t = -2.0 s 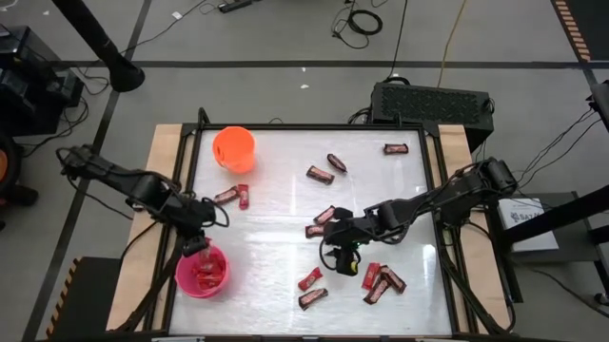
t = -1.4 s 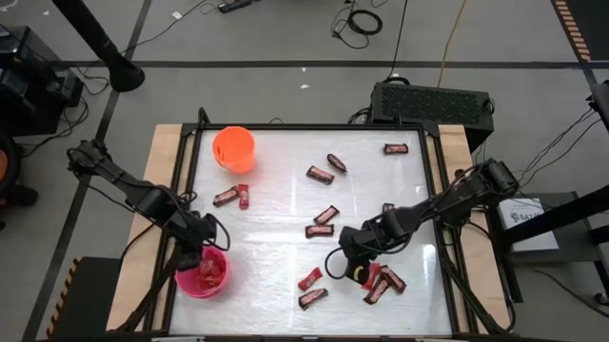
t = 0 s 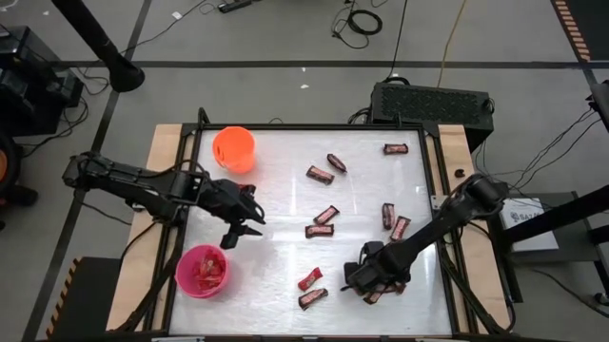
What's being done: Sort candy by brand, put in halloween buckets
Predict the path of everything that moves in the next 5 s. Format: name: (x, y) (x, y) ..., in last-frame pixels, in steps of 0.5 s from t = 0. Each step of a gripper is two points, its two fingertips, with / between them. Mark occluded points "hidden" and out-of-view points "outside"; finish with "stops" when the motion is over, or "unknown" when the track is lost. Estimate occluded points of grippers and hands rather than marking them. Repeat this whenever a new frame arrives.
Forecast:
red candy bar: hidden hidden hidden (327, 229) (301, 207) (301, 208) (301, 209) (302, 210) (279, 225) (212, 256) (206, 264)
robot's left gripper: (265, 224)/(262, 235) (266, 222)/(262, 232) (266, 222)/(263, 232) (285, 214)/(284, 222) (294, 209)/(296, 215) (298, 201)/(300, 207) (301, 198)/(302, 204) (301, 201)/(301, 203) (285, 211)/(286, 212) (214, 256)/(214, 258) (207, 256)/(208, 260)
robot's right gripper: (367, 279)/(376, 279) (364, 278)/(371, 277) (358, 267)/(358, 267) (311, 222)/(311, 222) (302, 212)/(302, 212) (303, 212)/(303, 212) (303, 214)/(303, 214) (302, 214)/(303, 213) (302, 214)/(305, 207) (303, 208)/(308, 199) (303, 196)/(308, 186)

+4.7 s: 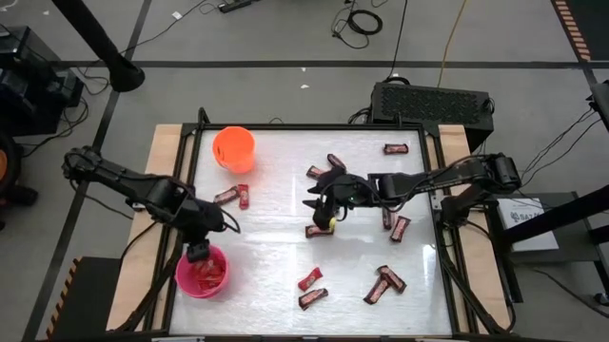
red candy bar: (244, 197) (244, 197) (244, 197) hidden hidden hidden (223, 251) (248, 252) (261, 253) stops
robot's left gripper: (206, 257)/(206, 259) (208, 256)/(208, 263) (244, 212)/(244, 220) (242, 199)/(241, 207) (248, 202)/(246, 209) (247, 205)/(247, 205) (232, 231)/(232, 231) (200, 263)/(200, 263) (229, 241)/(229, 241) (265, 246)/(265, 246) (272, 244)/(266, 254)
robot's right gripper: (303, 202)/(307, 192) (303, 196)/(308, 187) (304, 232)/(307, 223) (305, 249)/(310, 241) (307, 251)/(311, 244) (308, 251)/(313, 243) (307, 246)/(311, 238) (306, 249)/(308, 240) (307, 256)/(309, 246) (309, 261)/(311, 251) (315, 267)/(316, 257)

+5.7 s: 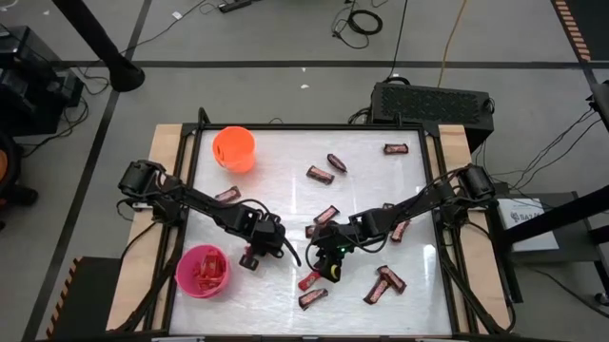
red candy bar: (257, 251) (249, 244) (231, 246) (214, 269) stops
red candy bar: (310, 278) (310, 278) (310, 278) (310, 278) (310, 278) (310, 278) (310, 278) (304, 263) (293, 234) (291, 227) (290, 226)
robot's left gripper: (270, 246)/(268, 250) (268, 242)/(268, 242) (233, 251)/(233, 251) (221, 260)/(221, 262) (242, 246)/(240, 255) (273, 236)/(270, 244) (268, 240)/(265, 247) (268, 234)/(265, 242) (280, 226)/(278, 233) (285, 217)/(284, 230) (284, 222)/(284, 238)
robot's right gripper: (315, 267)/(316, 257) (314, 265)/(316, 255) (311, 259)/(313, 249) (311, 255)/(312, 246) (312, 258)/(313, 248) (323, 273)/(319, 263) (316, 278)/(313, 268) (313, 268)/(312, 268) (299, 229)/(299, 229) stops

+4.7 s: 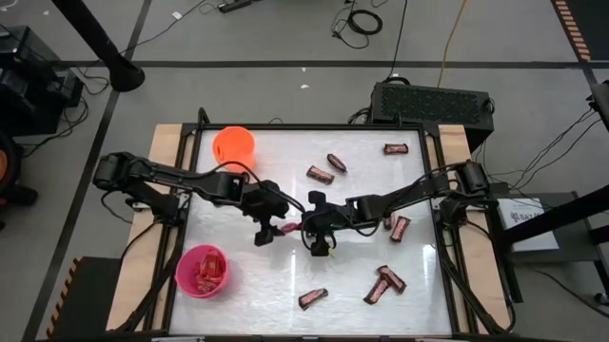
red candy bar: (291, 227) (289, 226) (289, 226) (284, 227) (252, 236) (219, 246) hidden hidden (208, 278) stops
robot's left gripper: (285, 218)/(284, 234) (284, 222)/(283, 239) (282, 227)/(282, 237) (282, 231)/(282, 235) (246, 238)/(246, 241) (192, 256)/(192, 260) (190, 269)/(189, 276) (194, 255)/(192, 265) (243, 204)/(243, 214) (295, 210)/(294, 218) (307, 223)/(305, 230)
robot's right gripper: (297, 227)/(297, 227) (295, 226)/(295, 226) (294, 227)/(294, 226) (295, 231)/(294, 222) (306, 236)/(307, 221) (310, 237)/(310, 222) (309, 234)/(308, 218) (314, 231)/(316, 216) (346, 237)/(350, 223) (350, 257)/(357, 243) (351, 265)/(359, 251)

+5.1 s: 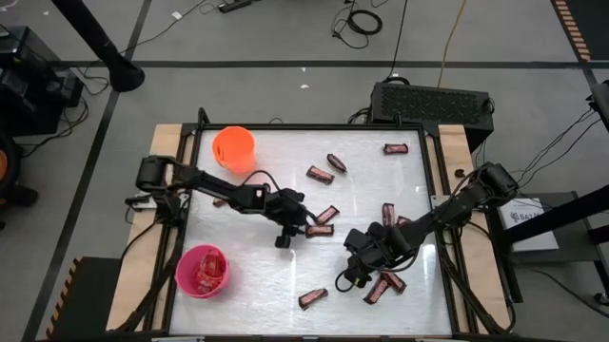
brown candy bar: (320, 231) (325, 232) (324, 232) (299, 181) (242, 144) (238, 152) (239, 156) hidden (239, 156) stops
robot's left gripper: (309, 226)/(307, 234) (314, 230)/(313, 238) (312, 232)/(312, 232) (289, 182)/(289, 182) (234, 144)/(234, 144) (229, 142)/(230, 144) (262, 140)/(265, 144) (308, 154)/(310, 162) (320, 165)/(322, 183) (311, 173)/(311, 189) (308, 180)/(308, 183)
robot's right gripper: (350, 264)/(358, 250) (350, 264)/(357, 250) (348, 261)/(356, 247) (343, 252)/(351, 239) (335, 241)/(344, 228) (335, 241)/(344, 228) (336, 245)/(345, 232) (336, 249)/(347, 239) stops

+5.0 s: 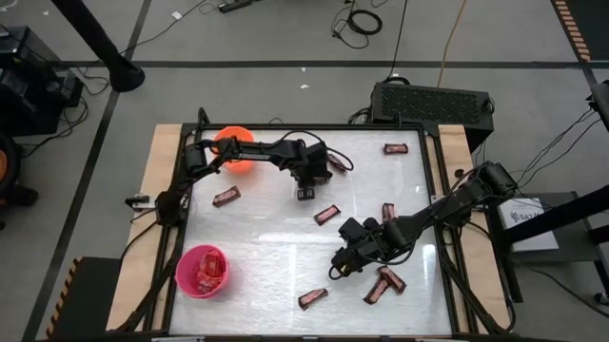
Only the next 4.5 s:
brown candy bar: (319, 174) hidden hidden (226, 126) (227, 137) (229, 148) (229, 155) stops
robot's left gripper: (308, 180)/(308, 183) (279, 158)/(279, 161) (229, 122)/(231, 125) (216, 134)/(219, 137) (220, 135)/(224, 140) (234, 140)/(240, 150) (250, 152)/(254, 163) (256, 159)/(259, 170) stops
robot's right gripper: (337, 253)/(347, 241) (335, 247)/(345, 235) (333, 241)/(343, 230) (333, 241)/(342, 229) (335, 247)/(344, 234) (376, 231)/(391, 225) (382, 230)/(396, 225) (380, 228)/(382, 227) (389, 214)/(390, 214) (390, 207)/(404, 202)

